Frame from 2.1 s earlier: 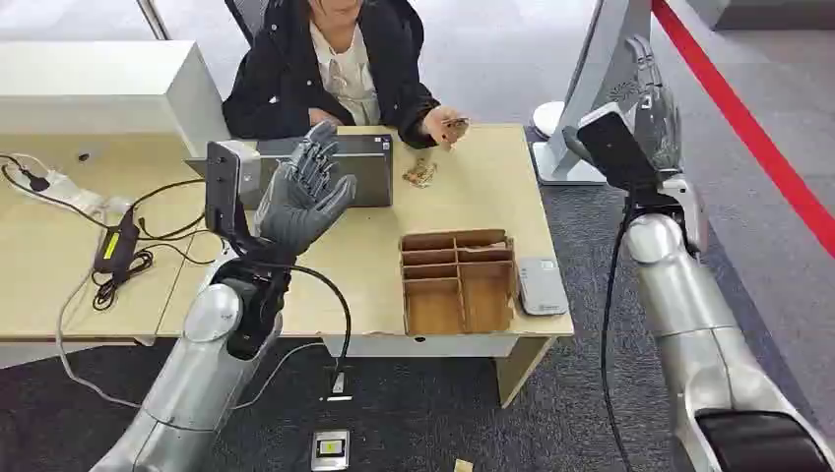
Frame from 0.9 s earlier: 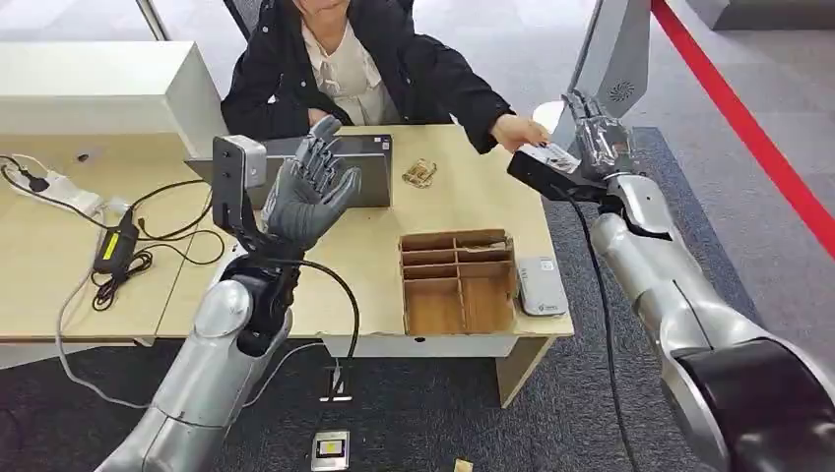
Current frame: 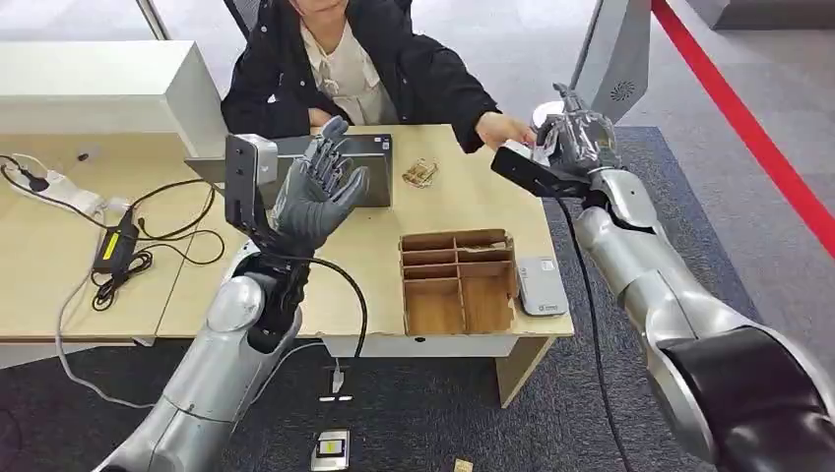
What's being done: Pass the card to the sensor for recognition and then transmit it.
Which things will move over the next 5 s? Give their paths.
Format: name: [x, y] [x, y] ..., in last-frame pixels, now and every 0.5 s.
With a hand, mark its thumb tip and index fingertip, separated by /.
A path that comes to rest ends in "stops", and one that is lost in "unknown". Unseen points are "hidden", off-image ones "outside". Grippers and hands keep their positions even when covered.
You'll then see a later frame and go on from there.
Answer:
white ID card: [543, 145] [558, 135] [577, 187] [583, 234] [567, 248] [559, 261] [563, 272] [558, 279] [551, 276] [544, 272] [556, 260]
left robot hand: [364, 171]/[342, 120] [352, 175]/[325, 128] [344, 186]/[319, 138] [342, 195]/[319, 145] [346, 198]/[325, 146] stops
right robot hand: [543, 150]/[539, 138] [556, 143]/[550, 130] [575, 197]/[569, 182] [580, 242]/[575, 228] [563, 255]/[558, 240] [557, 266]/[551, 252] [565, 278]/[560, 265] [566, 286]/[563, 274] [562, 285]/[559, 275] [557, 284]/[553, 275] [563, 269]/[560, 258]
human hand (person's left) on the right: [531, 134]/[532, 143] [457, 117]/[468, 124] [422, 144]/[435, 156] [408, 167]/[421, 182] stops

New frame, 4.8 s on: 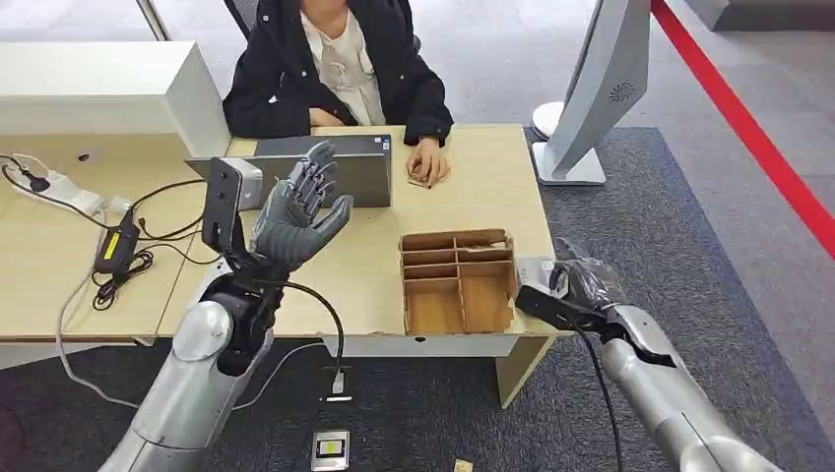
white ID card: [543, 272] [577, 241] [570, 182] [538, 133] [511, 126] [506, 124] [465, 142] [430, 161] [423, 168] [428, 165] [435, 155]
left robot hand: [348, 200]/[330, 146] [348, 200]/[329, 145] [349, 191]/[328, 136] [363, 178]/[344, 120] [378, 172]/[360, 115] [389, 173]/[373, 118] [374, 179]/[353, 126] [353, 191]/[330, 140] [341, 204]/[318, 150] [335, 202]/[313, 147] [335, 197]/[311, 141]
right robot hand: [555, 283]/[552, 274] [577, 248]/[571, 235] [568, 189]/[563, 174] [538, 141]/[533, 125] [520, 136]/[518, 117] [519, 140]/[526, 93] [519, 142]/[548, 79] [517, 174]/[551, 100] [512, 230]/[522, 154] [508, 243]/[505, 173] [502, 248]/[504, 183]
human hand (person's left) on the right: [410, 166]/[423, 180] [410, 166]/[424, 180] [427, 148]/[444, 164] [480, 107]/[503, 127] [491, 111]/[507, 124] [494, 116]/[510, 120] [459, 134]/[471, 143] [425, 153]/[440, 166] [415, 162]/[435, 174] [419, 156]/[438, 167] [425, 146]/[444, 159]
human hand (person's right) on the left: [330, 115]/[343, 124] [330, 115]/[343, 124] [330, 114]/[342, 124] [327, 114]/[339, 123] [328, 115]/[342, 124] [333, 115]/[348, 123] [343, 115]/[359, 123] [348, 112]/[363, 122] [340, 110]/[354, 121] [334, 116]/[348, 125] [334, 116]/[348, 125]

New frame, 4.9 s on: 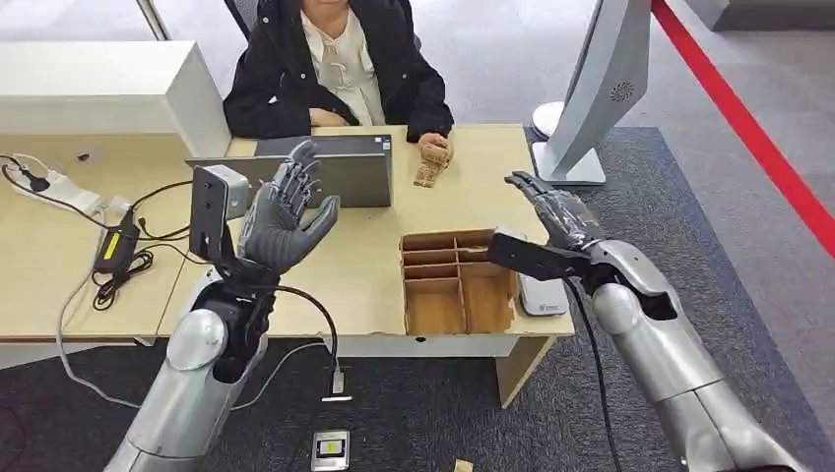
left robot hand: [334, 200]/[311, 143] [338, 189]/[314, 133] [343, 181]/[322, 124] [349, 180]/[328, 125] [352, 181]/[331, 126] [353, 181]/[332, 126] [357, 178]/[335, 123] [360, 179]/[339, 123] [361, 181]/[339, 127] stops
right robot hand: [504, 245]/[506, 179] [493, 258]/[494, 200] [488, 256]/[491, 197] [484, 256]/[483, 199] [484, 258]/[481, 203] [484, 258]/[482, 204] [485, 253]/[484, 198] [486, 247]/[485, 214] [490, 246]/[488, 232] [485, 247]/[483, 222] [480, 248]/[483, 200]

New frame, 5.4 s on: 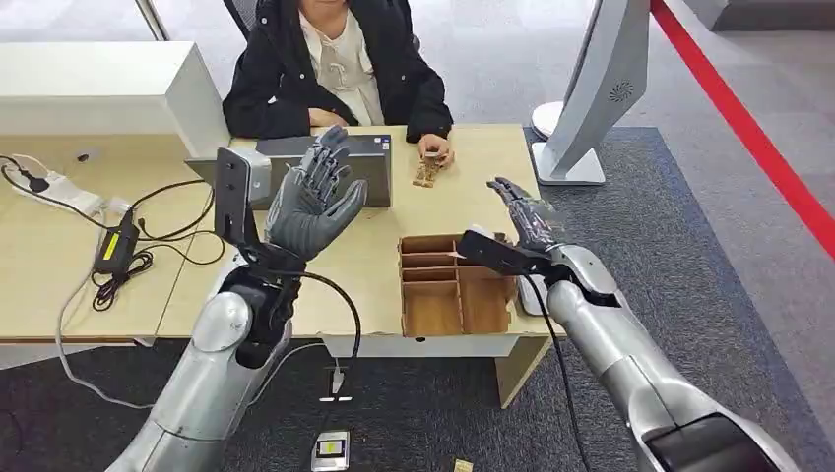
right robot hand: [480, 248]/[488, 184] [487, 245]/[497, 181] [492, 243]/[501, 180] [487, 246]/[492, 184] [478, 242]/[479, 177] [469, 243]/[465, 180] [465, 252]/[455, 190] [464, 254]/[451, 193] [472, 255]/[462, 195] [479, 254]/[472, 209] [485, 252]/[482, 226]

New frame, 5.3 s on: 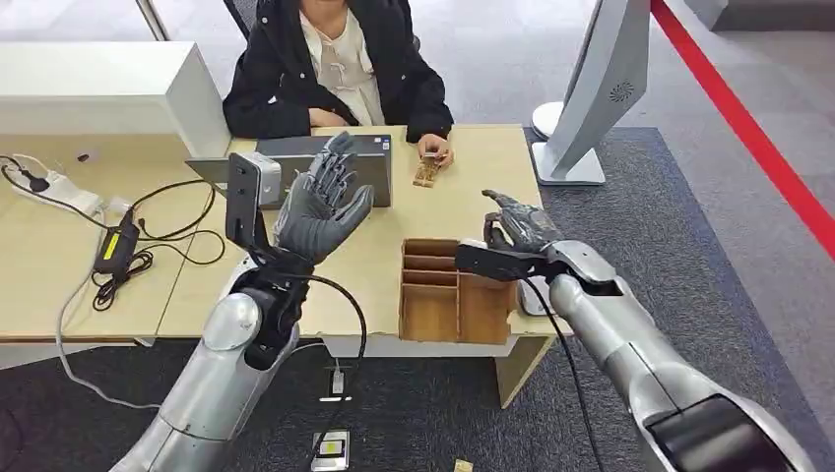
right robot hand: [489, 250]/[488, 236] [482, 250]/[477, 209] [479, 250]/[474, 191] [481, 251]/[481, 188] [486, 241]/[491, 176] [489, 230]/[494, 161] [483, 238]/[481, 170] [476, 246]/[467, 179] [474, 261]/[457, 194] [478, 267]/[458, 207] [487, 270]/[470, 216]

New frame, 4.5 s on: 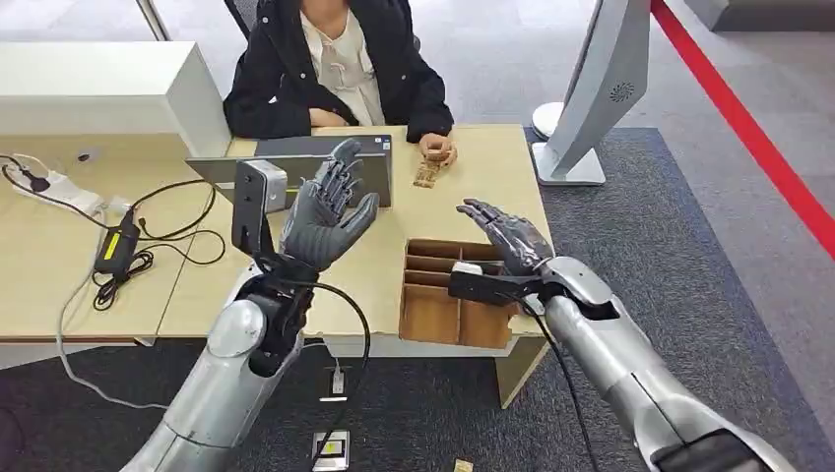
yellow-brown key card: [489, 263] [489, 263] [488, 259] [489, 249] [501, 216] [512, 183] [527, 156] [529, 148] [522, 149] [453, 128] [442, 163]
left robot hand: [374, 197]/[355, 141] [370, 200]/[351, 143] [369, 200]/[350, 144] [368, 201]/[348, 145] [367, 201]/[347, 144] [366, 201]/[346, 144] [372, 197]/[353, 139] [383, 193]/[365, 135] [395, 190]/[377, 133] [390, 185]/[367, 133] [369, 198]/[346, 147]
right robot hand: [478, 267]/[458, 207] [487, 270]/[470, 216] [489, 265]/[477, 230] [493, 255]/[485, 235] [503, 224]/[496, 204] [513, 193]/[507, 174] [528, 168]/[524, 151] [532, 161]/[533, 134] [524, 163]/[535, 117] [526, 164]/[538, 107] [557, 94]/[633, 40]
human hand (person's left) on the right: [425, 150]/[446, 155] [425, 151]/[446, 155] [425, 151]/[446, 155] [431, 149]/[451, 156] [457, 140]/[473, 159] [484, 131]/[496, 163] [509, 139]/[514, 165] [519, 145]/[518, 163] [518, 143]/[514, 159] [453, 120]/[458, 129] [434, 153]/[455, 156]

